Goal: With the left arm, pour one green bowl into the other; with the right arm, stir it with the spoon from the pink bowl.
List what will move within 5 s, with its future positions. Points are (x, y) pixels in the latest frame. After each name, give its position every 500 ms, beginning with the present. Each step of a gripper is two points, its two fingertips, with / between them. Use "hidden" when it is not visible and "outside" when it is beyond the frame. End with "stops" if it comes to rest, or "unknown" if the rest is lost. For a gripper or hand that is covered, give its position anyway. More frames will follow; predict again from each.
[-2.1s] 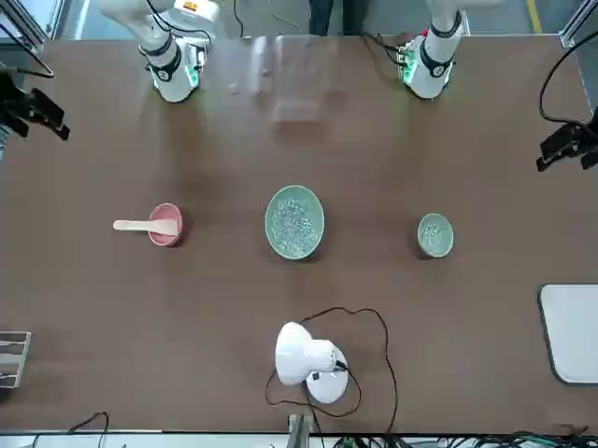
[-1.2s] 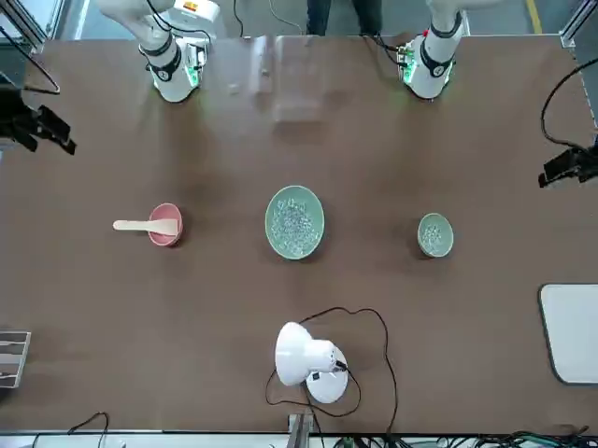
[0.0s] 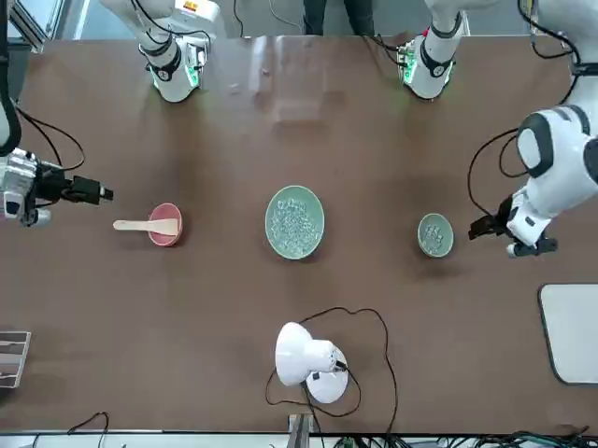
small green bowl: (435, 235) (435, 235) (435, 235) (435, 235) (439, 240) (443, 245) (446, 247) (432, 241) (399, 243) (366, 245) (342, 243)
left gripper: (112, 200)/(113, 192) (107, 205)/(108, 198) (113, 216)/(115, 209) (114, 229)/(119, 217) (118, 227)/(122, 218) (121, 226)/(124, 219) (126, 226)/(128, 221) stops
right gripper: (471, 240)/(469, 231) (453, 238)/(451, 230) (445, 235)/(452, 231) (445, 235)/(452, 232) (449, 240)/(456, 236) (453, 244)/(459, 239) (457, 246)/(463, 241) (442, 239)/(449, 235) (407, 237)/(414, 232) (371, 237)/(378, 232) (349, 232)/(354, 227)

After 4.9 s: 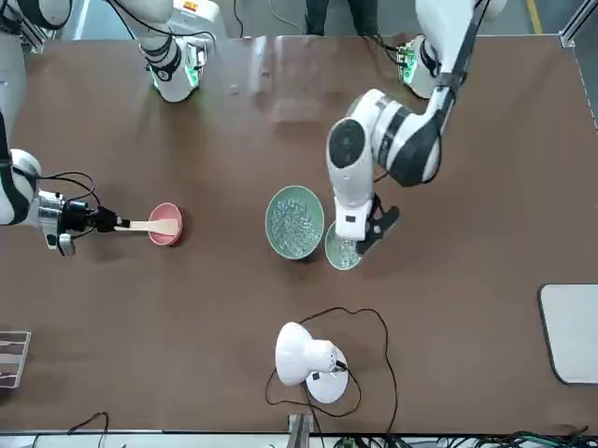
small green bowl: (346, 245) (330, 236) (326, 228) (327, 224) (329, 222) (328, 220) (326, 217) (323, 212) (323, 213) (323, 223) (340, 233)
flat wooden spoon: (148, 227) (147, 226) (145, 225) (138, 224) (132, 222) (131, 222) (130, 222) (130, 222) (132, 221) (137, 220) (152, 217)
left gripper: (129, 228)/(130, 222) (127, 227)/(129, 221) (124, 226)/(125, 219) (115, 226)/(117, 219) (107, 224)/(109, 218) (106, 226)/(107, 218) (106, 226)/(107, 218) (105, 226)/(107, 218) (107, 224)/(108, 217) (112, 224)/(113, 216) (127, 222)/(128, 213)
right gripper: (353, 233)/(359, 229) (334, 224)/(340, 220) (332, 212)/(340, 209) (335, 206)/(342, 206) (336, 202)/(343, 202) (333, 199)/(341, 200) (331, 195)/(338, 197) (328, 189)/(335, 191) (328, 191)/(335, 194) (329, 202)/(337, 203) (348, 216)/(355, 214)

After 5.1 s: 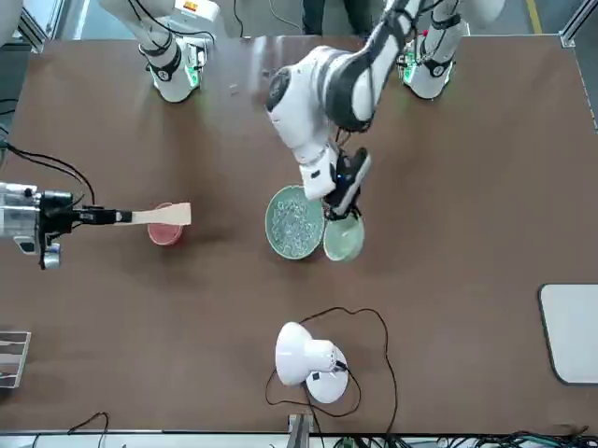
small green bowl: (344, 235) (387, 221) (433, 224) (450, 225) (451, 229) (442, 236) (441, 232) stops
flat wooden spoon: (156, 217) (201, 212) (243, 203) (265, 189) (277, 187) (283, 192) (283, 204) (286, 212) (293, 216) (291, 227) (282, 230)
left gripper: (131, 221)/(132, 213) (181, 216)/(182, 207) (228, 206)/(231, 198) (257, 188)/(261, 180) (271, 183)/(276, 177) (277, 187)/(283, 182) (278, 200)/(284, 195) (282, 208)/(288, 203) (288, 210)/(295, 206) (285, 221)/(292, 217) (278, 223)/(286, 219)
right gripper: (352, 218)/(360, 216) (390, 209)/(396, 204) (436, 215)/(443, 209) (461, 222)/(466, 215) (462, 229)/(466, 221) (452, 238)/(457, 231) (450, 242)/(448, 232) (476, 250)/(468, 239) (519, 261)/(507, 249) (557, 248)/(541, 238) (564, 223)/(558, 213)

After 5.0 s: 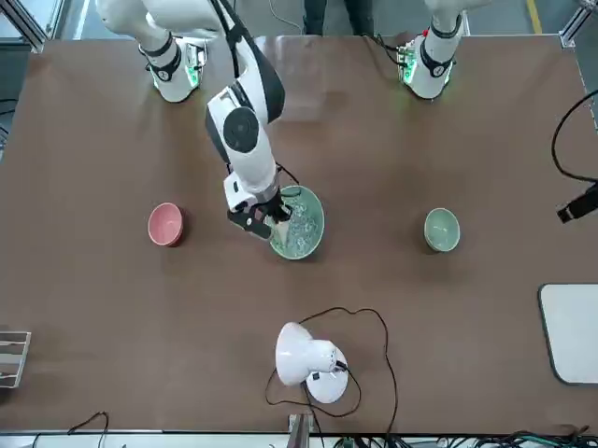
flat wooden spoon: (282, 230) (290, 220) (302, 228) (283, 227) (260, 207) (226, 194) (190, 188) (166, 181) (152, 187) (144, 193) (137, 198)
left gripper: (278, 223)/(286, 219) (286, 215)/(293, 211) (296, 222)/(304, 217) (279, 223)/(286, 218) (252, 205)/(257, 198) (212, 192)/(216, 183) (172, 187)/(176, 178) (147, 182)/(151, 173) (133, 187)/(136, 177) (125, 191)/(127, 182) (116, 195)/(119, 187)
right gripper: (564, 223)/(558, 213) (552, 208)/(547, 197) (539, 206)/(535, 196) (540, 204)/(537, 194) (538, 203)/(534, 193) (539, 203)/(536, 192) (544, 203)/(540, 191) (543, 203)/(539, 192) (545, 205)/(541, 193) (549, 205)/(544, 194) (553, 206)/(548, 195)

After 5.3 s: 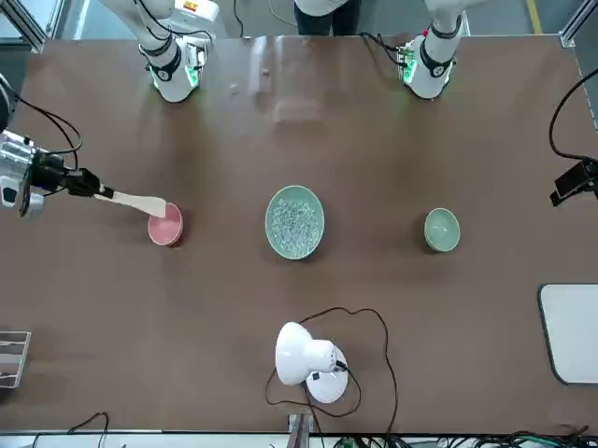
flat wooden spoon: (133, 202) (136, 206) (140, 211) (143, 215) (145, 217) (147, 218) (147, 220) (148, 222) (148, 224) stops
left gripper: (111, 198)/(114, 190) (115, 203)/(117, 195) (118, 207)/(121, 200) (121, 211)/(124, 205) (123, 213)/(126, 206) (125, 215)/(128, 208) (126, 216)/(129, 210) (127, 218)/(130, 211) (128, 221)/(131, 214) (126, 223)/(129, 216) (122, 231)/(128, 218)

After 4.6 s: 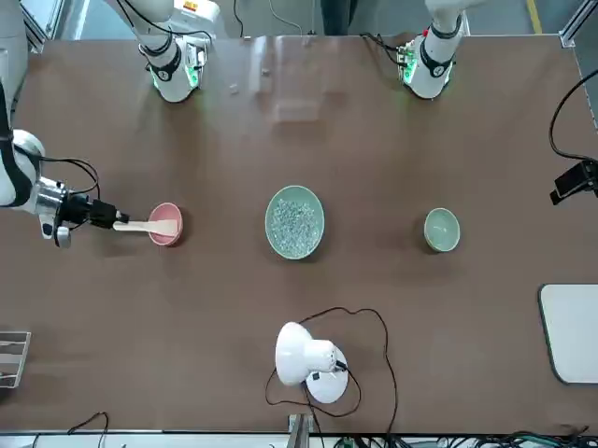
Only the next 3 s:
left gripper: (126, 223)/(129, 217) (121, 232)/(128, 218) (115, 235)/(121, 222) (103, 230)/(105, 220) (88, 219)/(90, 210) (90, 196)/(92, 186) (83, 179)/(86, 168)

